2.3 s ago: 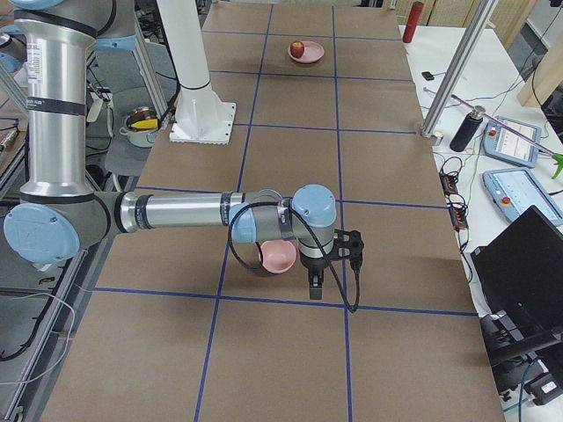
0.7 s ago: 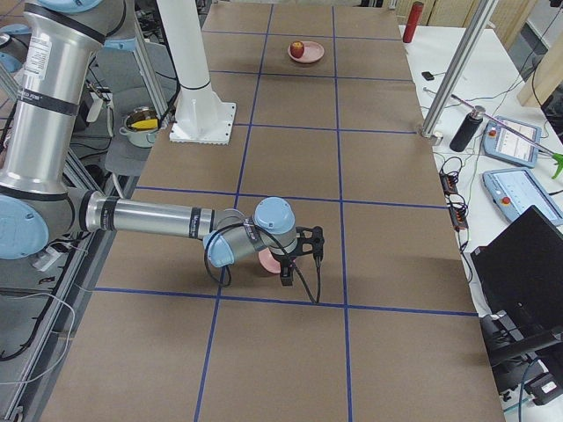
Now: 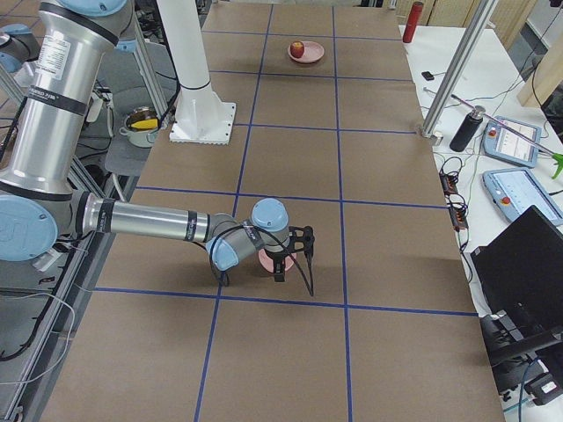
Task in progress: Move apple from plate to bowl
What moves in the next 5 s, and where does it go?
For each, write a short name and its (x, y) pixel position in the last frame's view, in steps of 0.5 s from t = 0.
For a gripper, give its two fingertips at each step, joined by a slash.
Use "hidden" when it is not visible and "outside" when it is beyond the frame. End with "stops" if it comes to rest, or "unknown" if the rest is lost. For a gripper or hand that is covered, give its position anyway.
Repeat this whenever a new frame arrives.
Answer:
pink bowl: (278, 256) (278, 255) (283, 240) (298, 200) (313, 160) (320, 132) (313, 126) (306, 121) stops
robot's right gripper: (282, 251)/(282, 277) (278, 264)/(279, 281) (282, 259)/(282, 261) (303, 217)/(303, 218) (319, 165)/(319, 166) (314, 138)/(314, 138) (304, 126)/(304, 127) (301, 126)/(301, 127) (302, 124)/(301, 128) (316, 111)/(312, 125) (341, 128)/(341, 146)

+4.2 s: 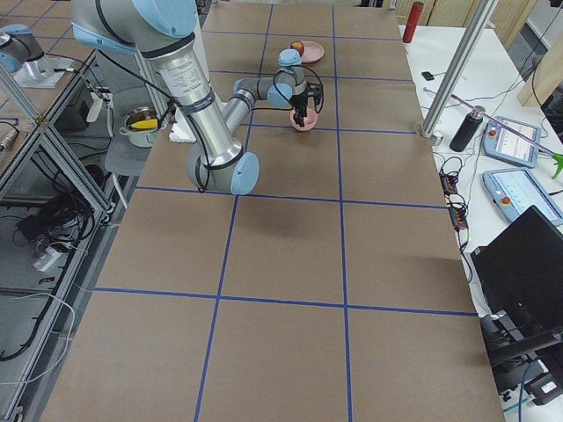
robot's left gripper: outside outside outside (321, 0)/(317, 7) (313, 17)/(310, 24) (303, 33)/(299, 41) (300, 39)/(296, 48) (301, 43)/(297, 52) (303, 47)/(299, 56) stops
robot's right gripper: (305, 119)/(303, 127) (328, 113)/(325, 129) (349, 149)/(352, 169) (336, 221)/(346, 246) (290, 278)/(300, 309) (283, 283)/(292, 315) stops

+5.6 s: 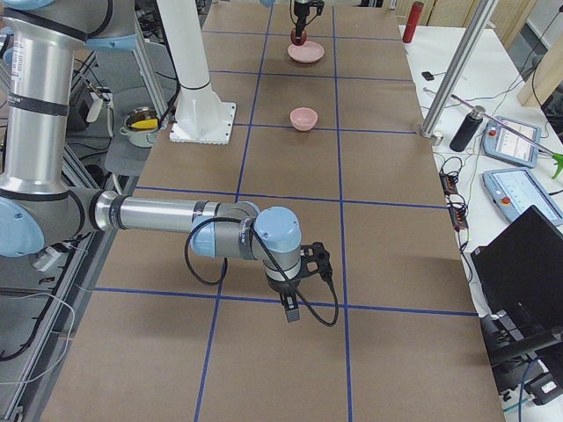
red apple: (298, 37) (299, 61) (299, 81) (300, 95) (300, 108) (301, 117) stops
robot's left gripper: (302, 37)/(299, 44) (302, 48)/(301, 58) (305, 89)/(306, 99) (304, 108)/(305, 119) (303, 113)/(302, 123) (306, 110)/(305, 122) (311, 84)/(309, 96) (318, 46)/(314, 57) (319, 11)/(315, 20) outside outside
robot's right gripper: (283, 283)/(291, 315) (282, 281)/(289, 313) (282, 281)/(289, 313) (282, 281)/(289, 313) (283, 281)/(289, 313) (283, 281)/(289, 313) (282, 281)/(289, 313) (283, 281)/(289, 314) (286, 279)/(291, 312) (299, 267)/(303, 299) (312, 251)/(313, 282)

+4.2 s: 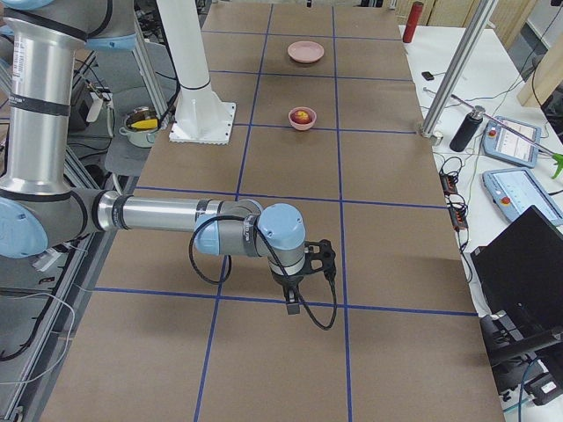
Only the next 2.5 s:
robot's left gripper: outside/(309, 8) outside stops
robot's right gripper: (290, 274)/(294, 307) (307, 259)/(309, 290) (313, 248)/(315, 278) stops

